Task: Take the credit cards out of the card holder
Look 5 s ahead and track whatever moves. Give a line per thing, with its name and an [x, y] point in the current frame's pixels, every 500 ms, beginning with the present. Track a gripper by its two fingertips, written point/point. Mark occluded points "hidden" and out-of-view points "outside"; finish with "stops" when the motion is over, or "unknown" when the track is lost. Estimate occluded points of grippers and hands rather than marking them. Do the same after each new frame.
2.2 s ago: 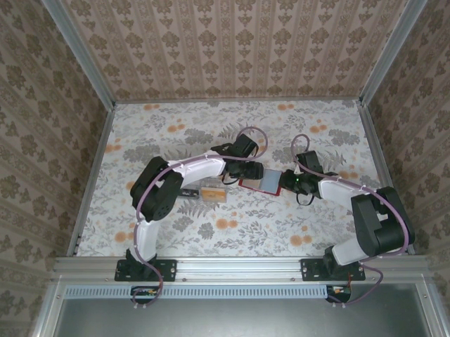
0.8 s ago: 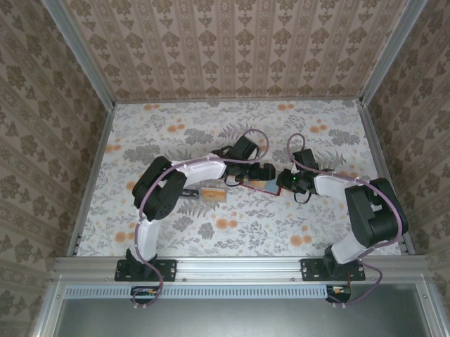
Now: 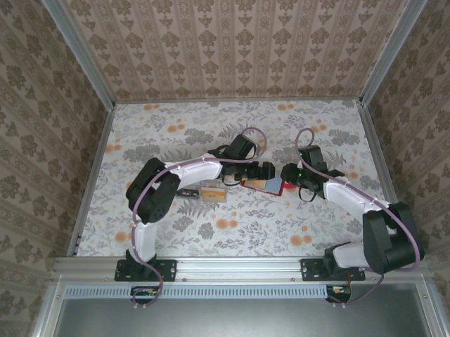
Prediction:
gold credit card: [257, 178] [256, 177] [257, 177] [257, 177] [257, 177] [261, 178] [266, 179] [269, 179] [271, 179] [273, 180] [262, 175]
robot's left gripper: [251, 177]/[272, 176] [249, 175]/[257, 175] [248, 177]/[250, 177] [249, 177]/[251, 177] [249, 177]/[251, 177] [249, 177]/[250, 177] [251, 177]/[257, 177] [256, 180]/[259, 180] [256, 179]/[259, 179] [256, 179]/[258, 179] [254, 177]/[262, 177]
robot's right gripper: [284, 173]/[290, 176] [277, 172]/[281, 174] [267, 177]/[270, 179] [263, 178]/[265, 180] [264, 178]/[264, 178] [271, 179]/[272, 179] [272, 180]/[273, 181] [272, 180]/[273, 181] [270, 180]/[271, 180] [279, 181]/[280, 181] [292, 175]/[292, 175]

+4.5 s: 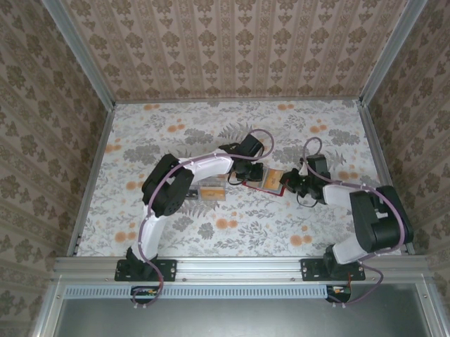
gold credit card: [274, 180] [262, 175] [250, 170] [226, 182] hidden hidden hidden hidden [212, 193] stops
robot's left gripper: [256, 179]/[258, 179] [254, 176]/[262, 176] [206, 149]/[231, 147] [140, 174]/[165, 165] [128, 188]/[153, 177] [128, 189]/[154, 178] [128, 189]/[154, 178] [128, 189]/[153, 178] [130, 189]/[155, 178] [159, 181]/[183, 174] [220, 166]/[238, 166]
robot's right gripper: [280, 181]/[280, 181] [292, 175]/[292, 175] [260, 169]/[260, 169] [218, 185]/[218, 184] [214, 192]/[215, 191] [212, 193]/[212, 192] [211, 194]/[211, 194] [212, 194]/[212, 192] [213, 190]/[213, 185] [241, 166]/[245, 162] [276, 179]/[283, 180]

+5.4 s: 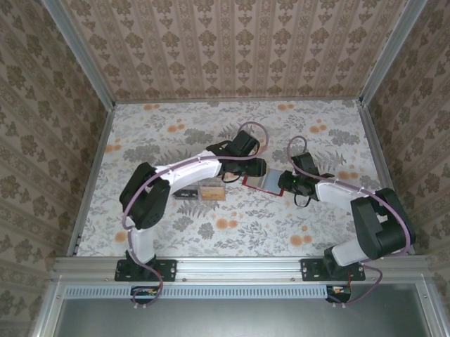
robot's left gripper: [248, 170]/[261, 171] [251, 176]/[263, 176] [249, 175]/[262, 174] [247, 176]/[260, 176] [253, 176]/[267, 175] [255, 176]/[275, 173] [249, 173]/[270, 171] [251, 168]/[256, 168] [251, 172]/[254, 172] stops
robot's right gripper: [281, 182]/[287, 184] [281, 183]/[285, 185] [281, 183]/[285, 185] [281, 184]/[285, 185] [281, 184]/[285, 185] [281, 184]/[285, 185] [284, 179]/[289, 181] [277, 172]/[280, 173] [269, 174]/[271, 176] [266, 176]/[268, 178] [265, 176]/[267, 178]

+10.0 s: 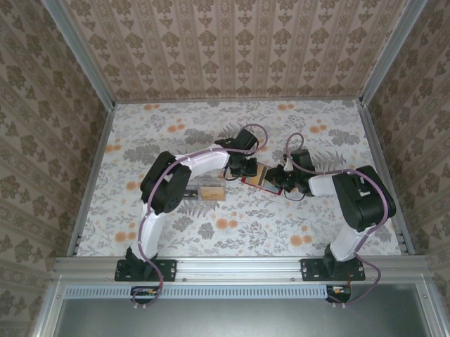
gold card with black stripe: [259, 175] [259, 175] [259, 175] [259, 175] [259, 175] [260, 175] [263, 176] [275, 179] [285, 173] [273, 166] [228, 171]
robot's left gripper: [250, 175]/[252, 175] [250, 175]/[252, 175] [249, 174]/[251, 174] [249, 174]/[251, 174] [249, 174]/[251, 174] [249, 174]/[251, 174] [249, 174]/[250, 174] [249, 174]/[250, 174] [247, 174]/[256, 173] [218, 147]/[243, 145] [151, 165]/[177, 158]
robot's right gripper: [264, 178]/[266, 179] [264, 178]/[265, 179] [262, 177]/[264, 178] [264, 179]/[267, 180] [261, 178]/[263, 180] [263, 179]/[263, 179] [267, 179]/[268, 180] [278, 182]/[278, 182] [290, 178]/[290, 178] [278, 172]/[279, 172] [235, 173]/[236, 172]

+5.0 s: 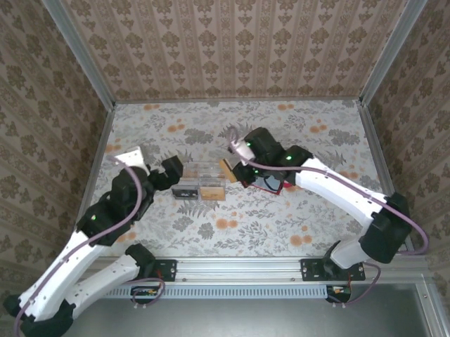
gold card with black stripe: [228, 171] hidden hidden [212, 192] stops
robot's left gripper: [150, 166]/[176, 158] [128, 182]/[153, 173] [125, 185]/[151, 176] [113, 193]/[138, 180] [112, 193]/[137, 181] [112, 194]/[137, 181] [112, 193]/[137, 181] [112, 193]/[137, 180] [116, 191]/[142, 179] [138, 181]/[165, 171] [132, 170]/[158, 159]
robot's right gripper: [235, 173]/[235, 173] [217, 193]/[217, 192] [215, 191]/[215, 190] [215, 192]/[215, 191] [216, 193]/[216, 192] [216, 194]/[216, 193] [215, 195]/[215, 190] [215, 190]/[216, 184] [216, 189]/[218, 180] [236, 172]/[247, 160] [284, 158]/[312, 155]

